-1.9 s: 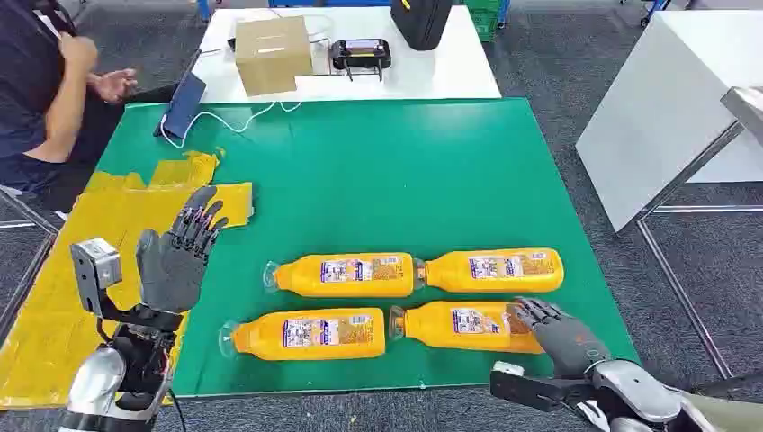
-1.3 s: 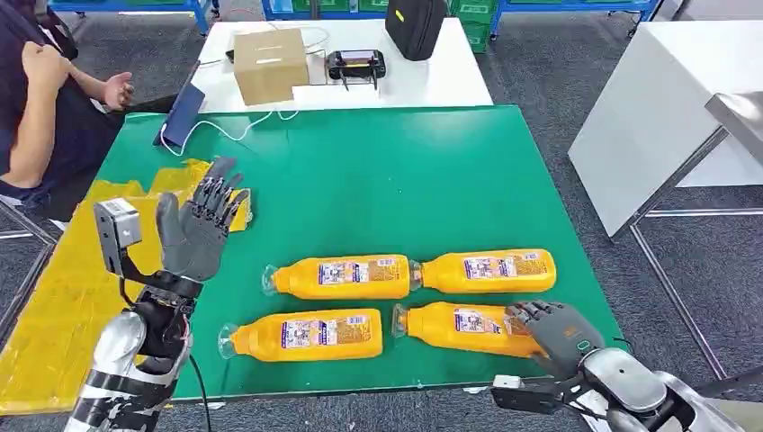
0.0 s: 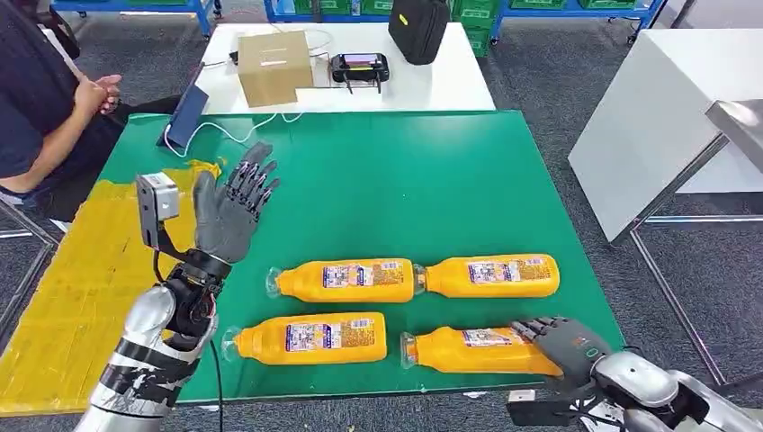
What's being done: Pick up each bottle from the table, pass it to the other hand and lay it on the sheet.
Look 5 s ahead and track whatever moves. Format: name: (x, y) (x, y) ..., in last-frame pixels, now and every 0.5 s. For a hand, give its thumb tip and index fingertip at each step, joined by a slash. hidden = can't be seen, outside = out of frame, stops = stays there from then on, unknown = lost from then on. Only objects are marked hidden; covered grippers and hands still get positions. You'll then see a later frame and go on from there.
orange juice bottle: (486, 350) (484, 344) (408, 313) (382, 244) (329, 213) (289, 237) (281, 246) (280, 248) (284, 254) (236, 200) (211, 220)
left robot hand: (206, 173)/(266, 144) (204, 174)/(261, 146) (135, 251)/(181, 202) (187, 256)/(224, 202) (243, 259)/(232, 177) (260, 242)/(240, 171) (269, 243)/(251, 182) (278, 249)/(262, 196) (293, 257)/(273, 200) (267, 224)/(227, 166) (234, 241)/(232, 191)
right robot hand: (545, 380)/(513, 325) (536, 376)/(513, 321) (446, 385)/(444, 314) (414, 325)/(425, 254) (368, 287)/(382, 219) (338, 300)/(345, 233) (332, 306)/(337, 237) (330, 307)/(335, 237) (335, 329)/(335, 247) (337, 341)/(335, 259) (334, 349)/(325, 264)
human hand on the left: (83, 81)/(110, 92) (73, 66)/(105, 75) (62, 57)/(86, 72) (76, 63)/(99, 77) (75, 52)/(98, 61) (41, 42)/(69, 52) (46, 44)/(73, 54) (61, 49)/(86, 60) (70, 57)/(99, 67) (24, 38)/(55, 47) (28, 49)/(58, 57)
human hand on the right: (120, 78)/(119, 91) (120, 74)/(126, 90) (129, 67)/(145, 86) (121, 60)/(137, 82) (105, 43)/(123, 69) (129, 41)/(151, 64) (124, 44)/(144, 67) (108, 47)/(125, 72) (100, 38)/(124, 62) (110, 30)/(134, 48) (91, 33)/(112, 51)

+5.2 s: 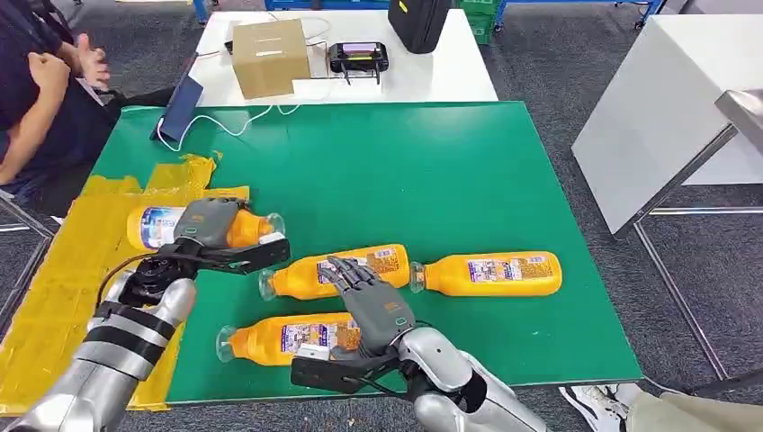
orange juice bottle: (200, 228) (187, 253) (151, 271) (82, 277) (37, 269) (92, 208) (148, 147) (157, 134) stops
orange juice bottle: (306, 339) (306, 339) (303, 343) (294, 353) (292, 354) (321, 316) (349, 277) (366, 249) stops
left robot hand: (221, 248)/(235, 200) (232, 259)/(230, 215) (247, 254)/(237, 213) (267, 225)/(263, 187) (279, 205)/(278, 167) (253, 214)/(249, 175) (227, 224)/(219, 183) (247, 245)/(239, 189) (258, 253)/(243, 189) stops
right robot hand: (333, 352)/(321, 266) (333, 354)/(325, 277) (329, 359)/(324, 292) (320, 372)/(313, 314) (317, 378)/(311, 325) (337, 359)/(346, 297) (358, 339)/(382, 269) (371, 315)/(398, 248) stops
human hand on the left: (30, 54)/(60, 61) (36, 73)/(64, 77) (35, 113)/(59, 116) (23, 183)/(41, 192) (25, 232)/(38, 246) (81, 194)/(99, 212) (137, 156)/(160, 178) (131, 132)/(145, 166) outside outside (74, 62)/(95, 79)
human hand on the right: (83, 35)/(104, 52) (78, 61)/(87, 81) (76, 84)/(80, 105) (82, 100)/(87, 122) (87, 112)/(93, 135) (91, 107)/(94, 128) (95, 102)/(94, 122) (96, 105)/(93, 123) (92, 111)/(88, 128) (94, 111)/(90, 129) (98, 112)/(102, 132)

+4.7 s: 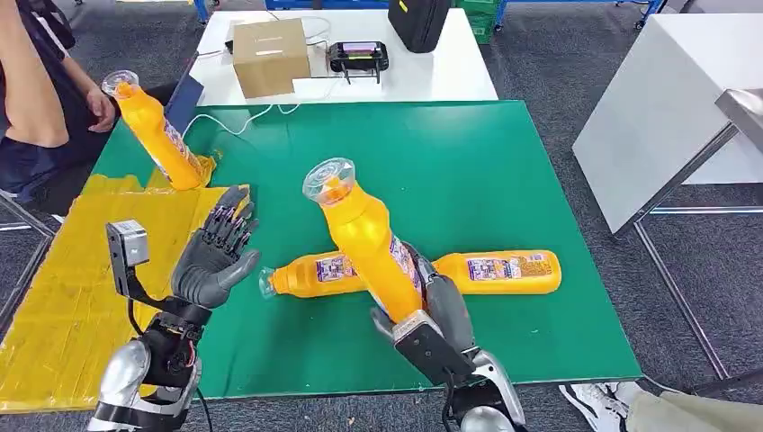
orange juice bottle: (370, 245) (370, 245) (365, 245) (315, 225) (293, 218) (260, 229) (261, 230) (262, 227) (256, 210) (205, 193) (209, 227)
left robot hand: (258, 253)/(243, 189) (258, 253)/(243, 189) (256, 257)/(248, 187) (273, 249)/(263, 174) (278, 245)/(262, 169) (296, 246)/(265, 167) (297, 246)/(272, 178) (300, 245)/(280, 185) (299, 235)/(272, 173) (234, 229)/(244, 160) (229, 251)/(247, 206)
right robot hand: (373, 311)/(402, 245) (373, 310)/(402, 245) (372, 310)/(399, 243) (336, 283)/(354, 211) (322, 272)/(334, 198) (299, 280)/(300, 206) (299, 280)/(298, 207) (304, 288)/(300, 215) (327, 310)/(320, 232) (337, 310)/(334, 228) (353, 302)/(348, 223)
human hand on the left: outside (74, 62)/(95, 79) (94, 160)/(91, 178) stops
human hand on the right: (94, 112)/(91, 130) (100, 112)/(110, 132) (98, 98)/(110, 113) (103, 96)/(115, 113) stops

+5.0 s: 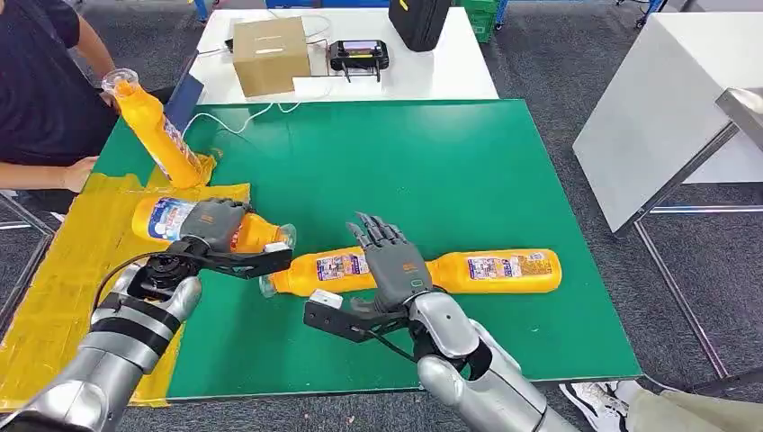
orange juice bottle: (209, 227) (212, 235) (219, 256) (224, 273) (194, 268) (37, 244) (70, 170) (121, 129) stops
orange juice bottle: (339, 270) (339, 270) (341, 284) (344, 295) (344, 294) (344, 294) (340, 295) (335, 310) (347, 288) (369, 241) (380, 200)
left robot hand: (229, 251)/(247, 206) (232, 259)/(248, 215) (249, 268)/(261, 224) (263, 271)/(271, 230) (266, 259)/(271, 226) (273, 265)/(280, 227) (278, 263)/(286, 223) (292, 246)/(303, 206) (263, 243)/(286, 205) (216, 233)/(253, 195) (212, 222)/(253, 171)
right robot hand: (353, 302)/(348, 223) (354, 303)/(351, 228) (371, 303)/(374, 238) (385, 303)/(392, 246) (387, 305)/(389, 246) (387, 315)/(374, 253) (378, 316)/(359, 260) (369, 326)/(350, 278) (361, 313)/(369, 272) (365, 286)/(396, 244) (371, 260)/(409, 210)
human hand on the left: (98, 158)/(91, 177) (98, 158)/(91, 177) (112, 171)/(113, 188) (137, 195)/(138, 212) (194, 243)/(167, 272) outside outside (128, 159)/(154, 184) (126, 152)/(148, 175) (123, 146)/(141, 166) (122, 144)/(141, 165)

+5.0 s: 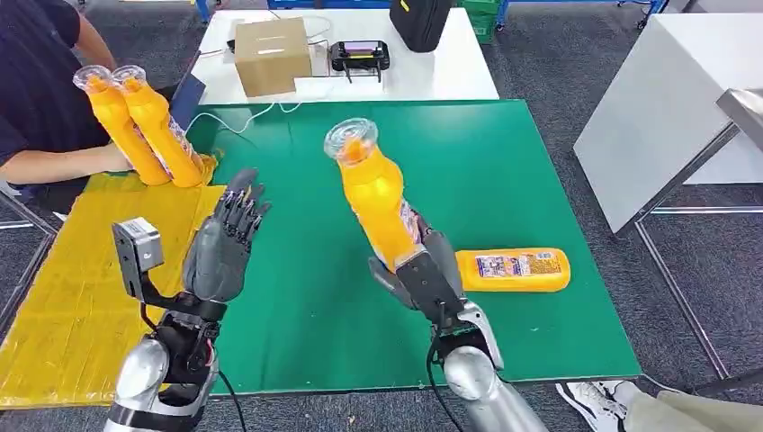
orange juice bottle: (380, 200) (311, 205) (285, 211) (259, 215) (238, 217) (218, 219) (202, 227) (196, 246) (190, 264) (162, 258) (101, 214)
left robot hand: (212, 222)/(253, 171) (283, 242)/(256, 185) (292, 235)/(272, 174) (295, 231)/(281, 166) (272, 239)/(268, 175) (249, 247)/(255, 184) (233, 255)/(243, 193) (229, 262)/(235, 201) (225, 269)/(226, 210) (226, 273)/(224, 214) (233, 274)/(233, 211)
right robot hand: (371, 260)/(409, 210) (339, 260)/(349, 193) (317, 269)/(327, 194) (310, 280)/(319, 198) (359, 295)/(366, 217) (407, 311)/(412, 236) (449, 317)/(455, 248) (481, 311)/(493, 251) (514, 305)/(531, 255) (530, 301)/(550, 256) (522, 302)/(541, 254)
human hand on the left: (122, 144)/(141, 165) (120, 143)/(139, 165) (120, 143)/(139, 165) (120, 143)/(139, 165) (120, 143)/(139, 165) (119, 143)/(139, 165) (116, 150)/(132, 170) (108, 165)/(115, 182) (100, 181)/(99, 195) (95, 191)/(89, 203) outside

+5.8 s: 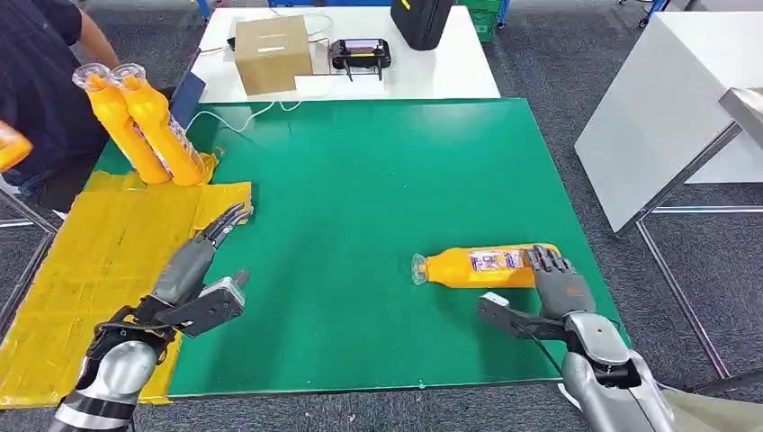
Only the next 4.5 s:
orange juice bottle: (4, 144) (87, 125) (97, 129) stops
orange juice bottle: (490, 266) (488, 266) (486, 268) (483, 270) (480, 272) (477, 272) (474, 271) (471, 273) stops
left robot hand: (244, 274)/(247, 206) (248, 262)/(251, 196) (253, 258)/(256, 195) (242, 275)/(245, 210) (226, 296)/(229, 229) (228, 291)/(233, 224) (234, 278)/(243, 213) (241, 271)/(250, 209) (250, 265)/(257, 205) (254, 263)/(261, 204)
right robot hand: (510, 304)/(528, 251) (516, 295)/(525, 247) (518, 296)/(522, 249) (521, 281)/(525, 223) (524, 263)/(531, 190) (519, 275)/(523, 208) (513, 296)/(511, 238) (504, 301)/(501, 247) (498, 298)/(498, 247) (495, 295)/(498, 249)
human hand on the left: outside (110, 159)/(124, 175) (119, 55)/(138, 75) outside outside outside outside outside outside outside

